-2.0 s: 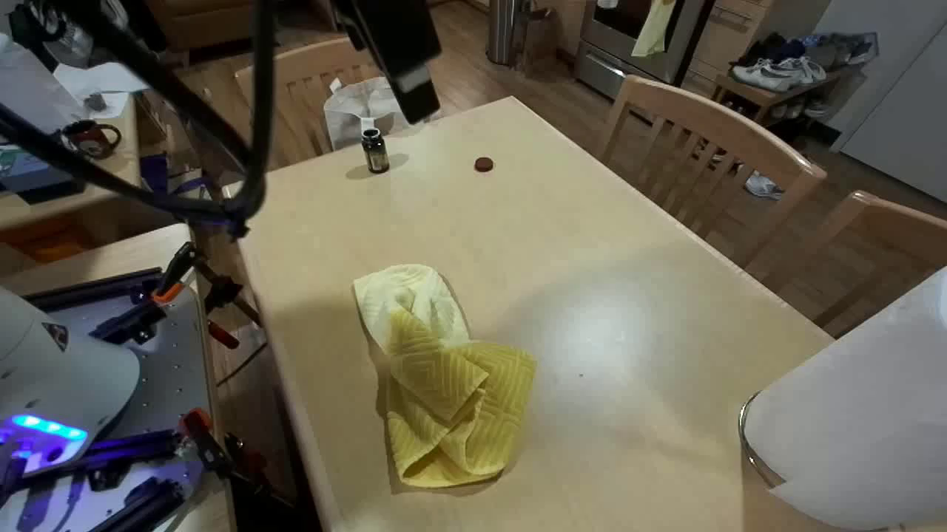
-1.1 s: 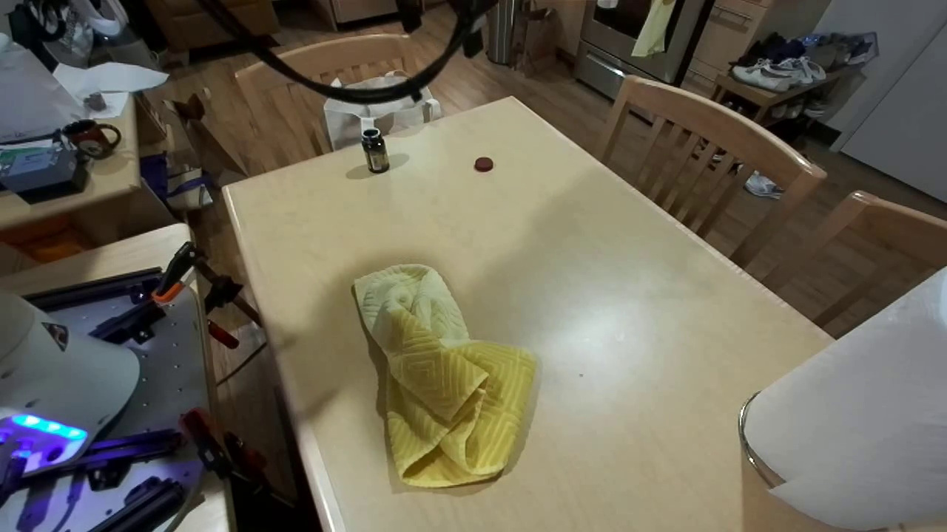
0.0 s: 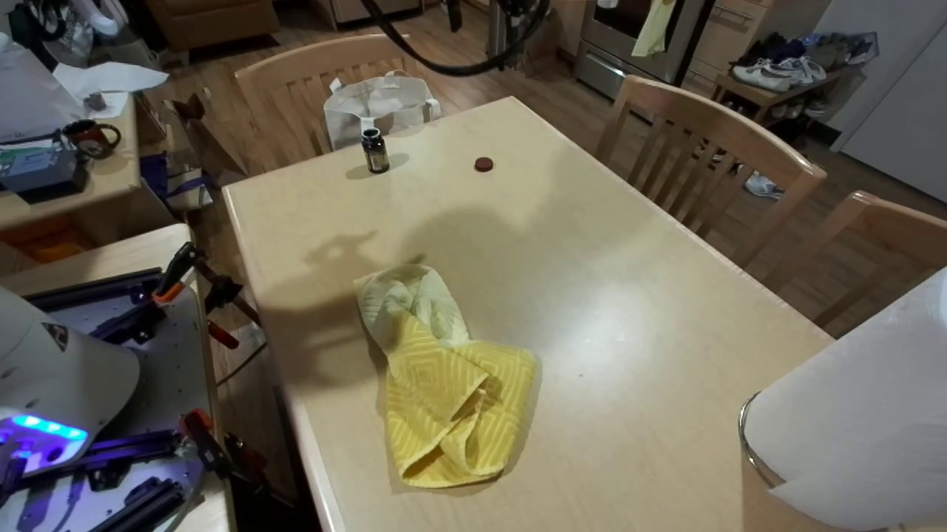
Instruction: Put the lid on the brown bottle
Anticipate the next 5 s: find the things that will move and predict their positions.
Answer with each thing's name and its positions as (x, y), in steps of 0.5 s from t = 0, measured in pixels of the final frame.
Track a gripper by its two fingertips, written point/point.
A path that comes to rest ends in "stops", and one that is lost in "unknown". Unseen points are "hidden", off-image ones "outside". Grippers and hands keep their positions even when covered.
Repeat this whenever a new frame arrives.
small dark red lid: (484, 164) (484, 164) (484, 164) (484, 164) (484, 164) (484, 164) (484, 164) (484, 164) (484, 164) (484, 164) (490, 143)
gripper: (510, 42)/(460, 31) (475, 82)/(432, 65) (495, 123)/(456, 109) (501, 142)/(468, 126) (497, 169)/(468, 154) (494, 172)/(463, 161) (504, 159)/(470, 155) (498, 165)/(463, 158) (500, 176)/(471, 166) (493, 170)/(477, 164) (499, 153)/(483, 147)

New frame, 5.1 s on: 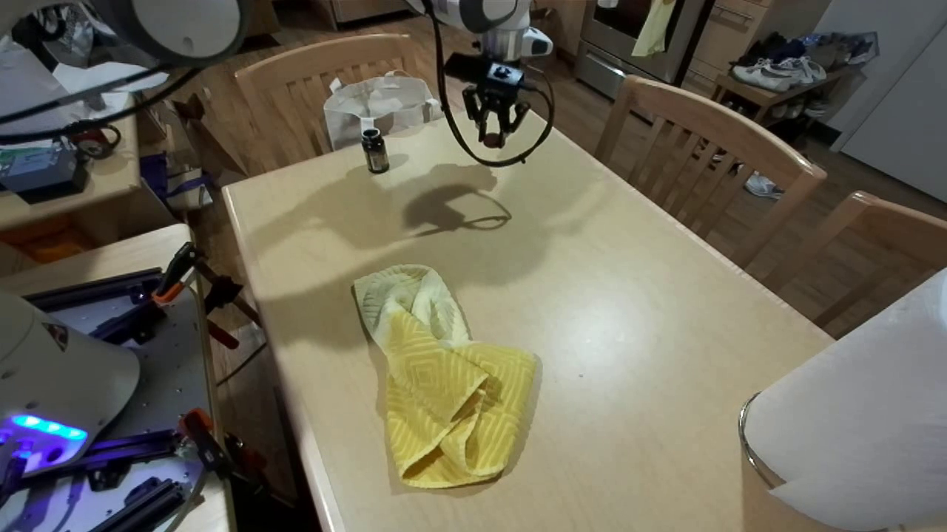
small dark red lid: (491, 140) (452, 104) (425, 85) (418, 90) (410, 95) (398, 103) (384, 112) (371, 122) stops
gripper: (500, 146)/(484, 141) (471, 98)/(451, 94) (428, 91)/(406, 88) (422, 88)/(402, 89) (419, 98)/(400, 102) (405, 106)/(387, 109) (391, 124)/(373, 127) (382, 123)/(364, 127) (372, 127)/(354, 132) (377, 125)/(360, 131) (381, 128)/(365, 134)

